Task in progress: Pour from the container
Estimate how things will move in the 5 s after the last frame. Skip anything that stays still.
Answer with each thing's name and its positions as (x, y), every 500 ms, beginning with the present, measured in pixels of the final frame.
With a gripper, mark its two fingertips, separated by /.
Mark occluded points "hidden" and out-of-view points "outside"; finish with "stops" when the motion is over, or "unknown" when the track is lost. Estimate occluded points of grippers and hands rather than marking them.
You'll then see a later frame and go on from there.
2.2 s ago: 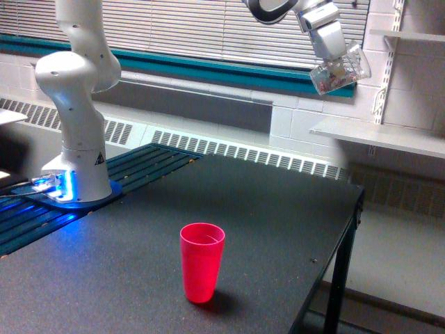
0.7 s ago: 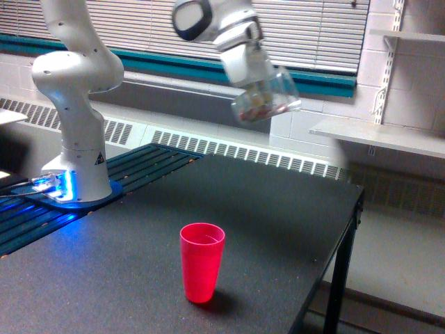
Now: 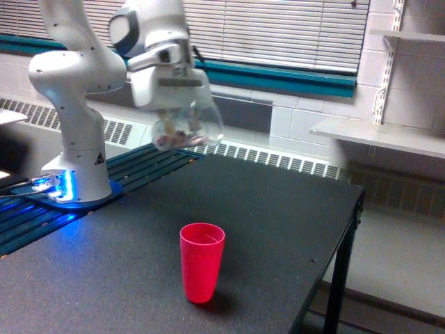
clear plastic jar: (188, 127) (154, 143) (136, 138) (158, 151) (164, 157) (167, 163) (164, 169) (159, 175) (147, 174) (146, 168) (142, 166)
wrapped peppermint candy: (195, 141) (164, 158) (147, 154) (169, 166) (175, 173) (178, 180) (175, 186) (169, 193) (158, 192) (157, 186) (153, 183)
gripper: (188, 130)/(190, 129) (152, 146)/(155, 146) (133, 141)/(136, 142) (154, 151)/(157, 151) (163, 160)/(166, 160) (163, 164)/(166, 164) (166, 171)/(169, 171) (156, 175)/(159, 175) (141, 174)/(144, 175) (143, 166)/(146, 166) (139, 164)/(142, 165)

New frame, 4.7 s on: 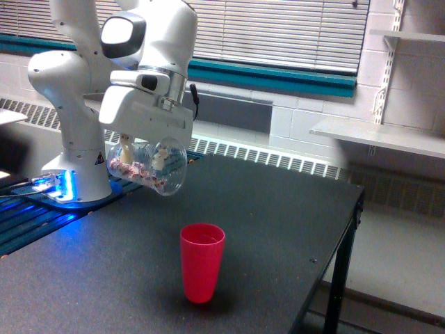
clear plastic jar: (147, 166) (139, 166) (137, 171) (149, 179) (175, 185) (177, 172) (179, 159) (172, 158) (168, 157) (166, 157) (166, 150)
wrapped peppermint candy: (159, 183) (149, 184) (146, 188) (158, 196) (187, 202) (189, 190) (191, 178) (184, 176) (179, 175) (179, 175) (177, 170)
gripper: (144, 164)/(147, 164) (136, 163)/(139, 164) (130, 168)/(134, 169) (143, 176)/(146, 176) (173, 185)/(176, 185) (177, 178)/(179, 178) (176, 158)/(179, 159) (169, 155)/(171, 157) (164, 153)/(167, 154) (163, 153)/(166, 154) (163, 147)/(165, 148)

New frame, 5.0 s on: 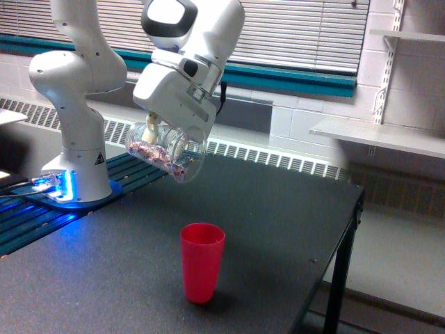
clear plastic jar: (166, 150) (166, 147) (166, 145) (165, 144) (163, 146) (165, 147) (166, 147) (168, 142) (166, 138) stops
wrapped peppermint candy: (177, 170) (179, 168) (179, 167) (179, 166) (176, 167) (178, 169) (179, 170) (184, 168) (214, 206) (272, 312) (273, 317)
gripper: (163, 147)/(165, 148) (162, 142)/(164, 144) (161, 140)/(163, 142) (162, 139)/(164, 141) (159, 141)/(161, 143) (161, 142)/(163, 143) (162, 143)/(164, 145) (164, 138)/(166, 139) (163, 135)/(165, 136) (164, 133)/(166, 135) (165, 131)/(168, 133)

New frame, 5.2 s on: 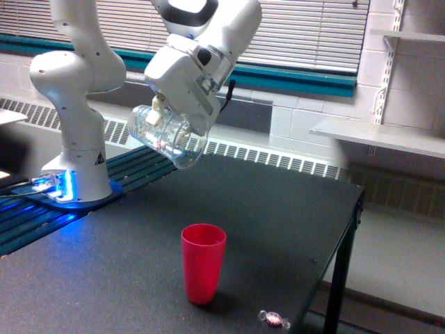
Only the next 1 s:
clear plastic jar: (168, 135) (167, 118) (167, 118)
gripper: (165, 131)/(167, 133) (163, 115)/(165, 117) (164, 113)/(166, 116)

